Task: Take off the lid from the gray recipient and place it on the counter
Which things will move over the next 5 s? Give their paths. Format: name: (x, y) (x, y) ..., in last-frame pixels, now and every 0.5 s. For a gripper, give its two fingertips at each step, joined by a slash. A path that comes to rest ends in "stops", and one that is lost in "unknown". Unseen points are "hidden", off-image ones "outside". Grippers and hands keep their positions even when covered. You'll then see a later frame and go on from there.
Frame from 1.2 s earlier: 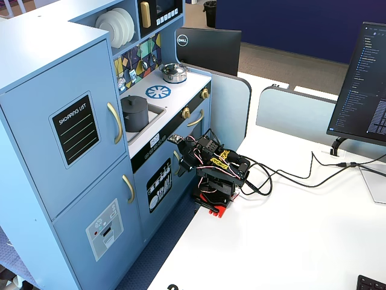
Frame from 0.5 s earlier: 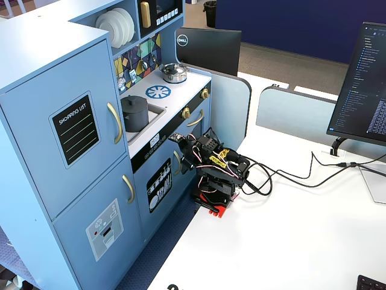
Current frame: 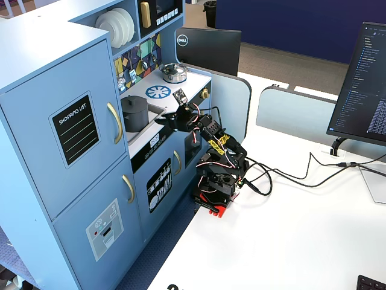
gray pot lid: (133, 104) (133, 104) (133, 104) (133, 104) (134, 104) (137, 99) (144, 88) (156, 86) (169, 90) (168, 96) (168, 98)
black gripper: (154, 121)/(160, 116) (138, 110)/(149, 102) (131, 108)/(142, 98) (125, 106)/(136, 97) (124, 104)/(132, 98) (129, 97)/(134, 94) (139, 86)/(144, 83) (152, 84)/(157, 81) (164, 88)/(169, 86) (163, 93)/(169, 91) (163, 96)/(169, 94)

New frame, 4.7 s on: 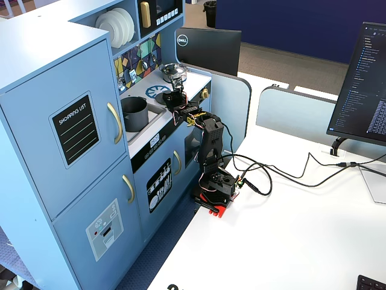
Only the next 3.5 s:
black gripper: (163, 95)/(168, 94) (163, 97)/(169, 94) (153, 100)/(170, 95) (156, 91)/(175, 87) (164, 115)/(177, 114) (173, 164)/(177, 164) (178, 177)/(180, 177) (179, 178)/(180, 178)

